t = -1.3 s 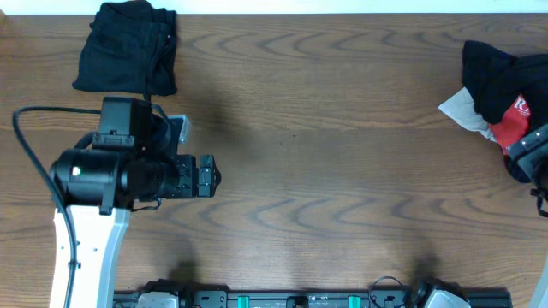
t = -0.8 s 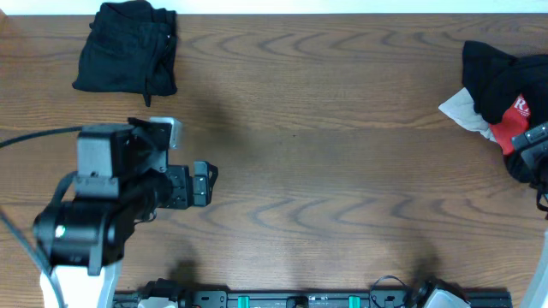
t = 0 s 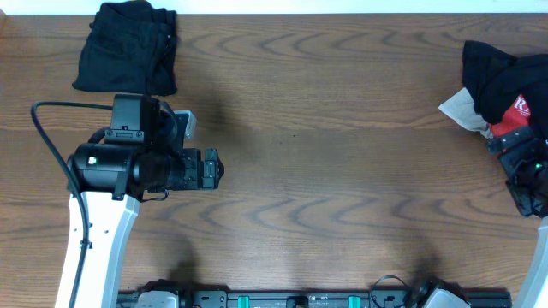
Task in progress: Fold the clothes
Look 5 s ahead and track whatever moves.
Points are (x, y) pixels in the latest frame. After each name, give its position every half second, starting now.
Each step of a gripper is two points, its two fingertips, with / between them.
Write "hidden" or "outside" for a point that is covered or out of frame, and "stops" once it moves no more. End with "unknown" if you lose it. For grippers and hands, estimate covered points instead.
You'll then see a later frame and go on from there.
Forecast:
robot's right gripper: (494, 138)/(516, 182) (477, 132)/(496, 174) (474, 136)/(493, 179) (451, 140)/(480, 168) (423, 149)/(455, 159) (420, 158)/(460, 164) (414, 163)/(462, 162) (401, 171)/(447, 169) stops

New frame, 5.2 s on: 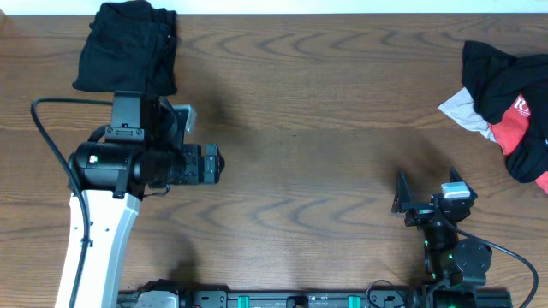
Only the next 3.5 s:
robot's left gripper: (179, 159)/(222, 160) (184, 152)/(226, 160) (166, 172)/(209, 178) (161, 166)/(205, 172) (152, 162)/(199, 168) (157, 168)/(203, 176) stops

